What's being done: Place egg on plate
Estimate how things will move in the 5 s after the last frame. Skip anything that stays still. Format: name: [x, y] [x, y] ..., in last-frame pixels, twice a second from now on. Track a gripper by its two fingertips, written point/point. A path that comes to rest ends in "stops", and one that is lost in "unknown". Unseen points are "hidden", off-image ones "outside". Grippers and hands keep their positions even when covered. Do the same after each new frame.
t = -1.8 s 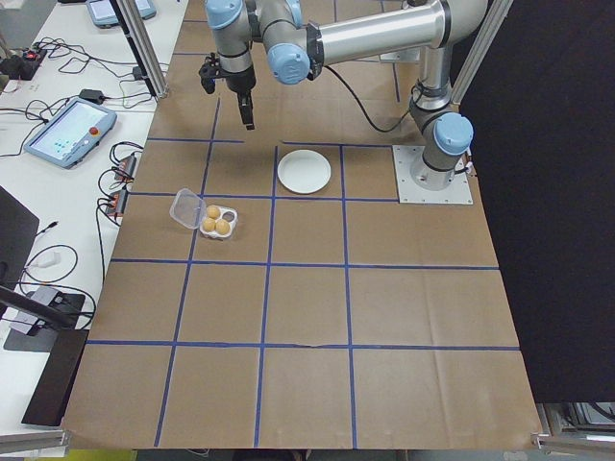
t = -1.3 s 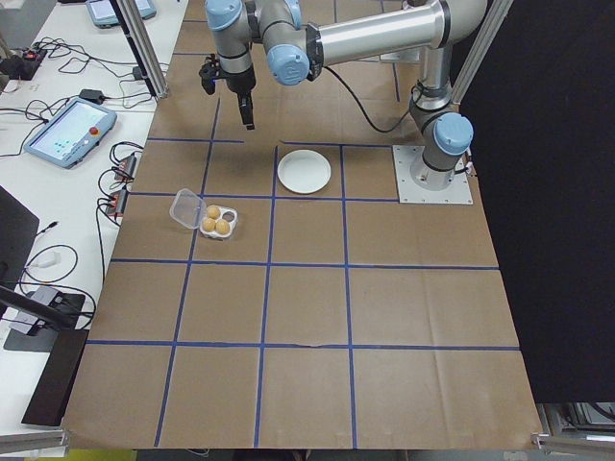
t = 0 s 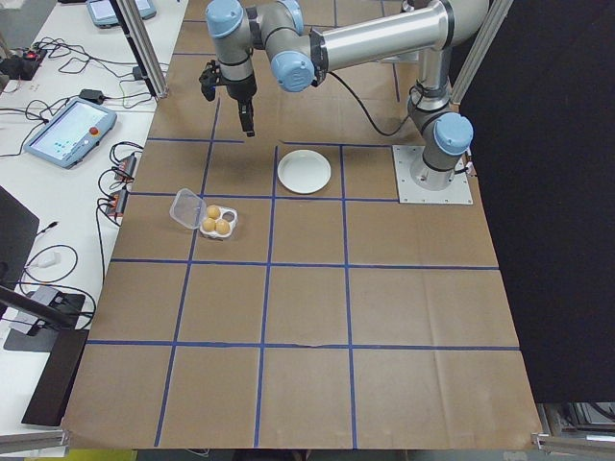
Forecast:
brown egg: [222, 227] [222, 227] [222, 227] [222, 227] [222, 227] [222, 227] [222, 225] [224, 221] [225, 217] [256, 195] [293, 169]
robot's left gripper: [251, 136]/[250, 114] [235, 183]/[238, 159] [218, 231]/[226, 207] [222, 238]/[229, 216] [222, 240]/[228, 219] [222, 235]/[226, 223] [222, 234]/[225, 223] [223, 229]/[224, 226] [224, 222]/[224, 220] [247, 198]/[247, 196] [295, 170]/[295, 169]

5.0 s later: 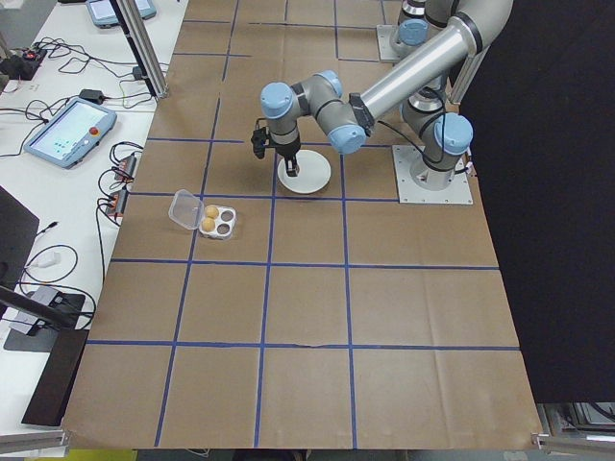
brown egg: [293, 169] [295, 173] [297, 176] [300, 180] [303, 184] stops
robot's left gripper: [294, 172]/[294, 170] [305, 171]/[304, 154] [303, 172]/[302, 154] [279, 173]/[280, 154] [248, 187]/[259, 171] [227, 212]/[246, 199] [209, 218]/[231, 210] [199, 221]/[223, 215] [197, 226]/[220, 221] stops

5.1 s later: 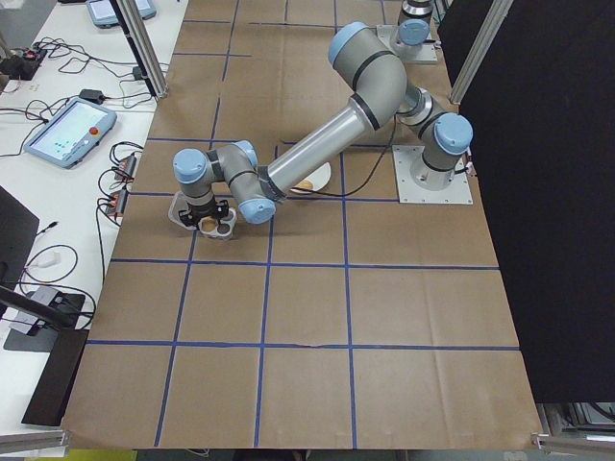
brown egg: [209, 224] [209, 224] [209, 220] [230, 199] [250, 183] [267, 175] [285, 167] hidden hidden hidden hidden
robot's left gripper: [202, 228]/[216, 224] [208, 226]/[209, 225] [209, 221]/[209, 221] [222, 203]/[222, 203] [263, 179]/[264, 178] [288, 168]/[297, 155] [294, 171]/[304, 151] [274, 174]/[284, 153] [243, 200]/[250, 177] [220, 220]/[223, 196] [213, 227]/[215, 204]

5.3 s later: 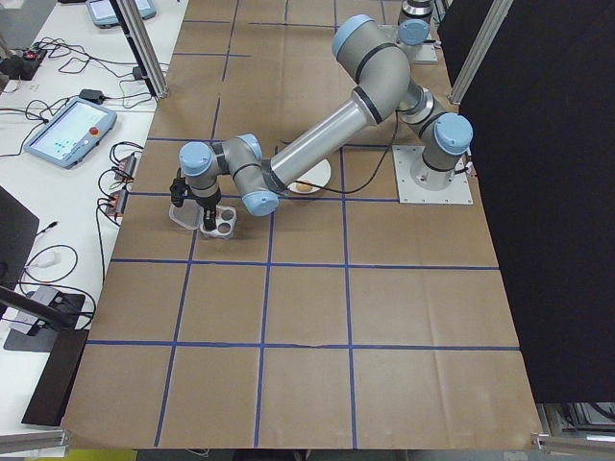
brown egg: [211, 211] [211, 212] [211, 213] [211, 213] [220, 200] [230, 184] [242, 170] [259, 173] [276, 175] [290, 177] [293, 177]
robot's left gripper: [213, 226]/[215, 206] [210, 225]/[212, 207] [209, 224]/[210, 207] [209, 220]/[210, 212] [209, 215]/[209, 215] [213, 201]/[213, 201] [246, 169]/[246, 169] [291, 162]/[290, 161] [302, 174]/[298, 155] [301, 172]/[297, 151] [288, 143]/[287, 122]

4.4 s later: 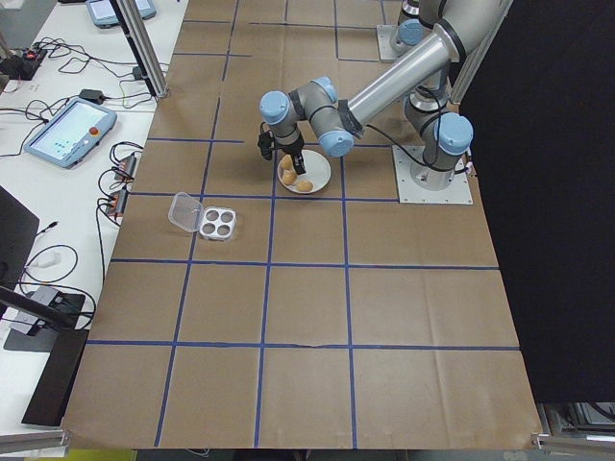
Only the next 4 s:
robot's left gripper: [303, 173]/[299, 153] [292, 153]/[290, 131] [275, 103]/[278, 82] [269, 75]/[276, 55] [272, 77]/[276, 57] [282, 82]/[287, 63] stops

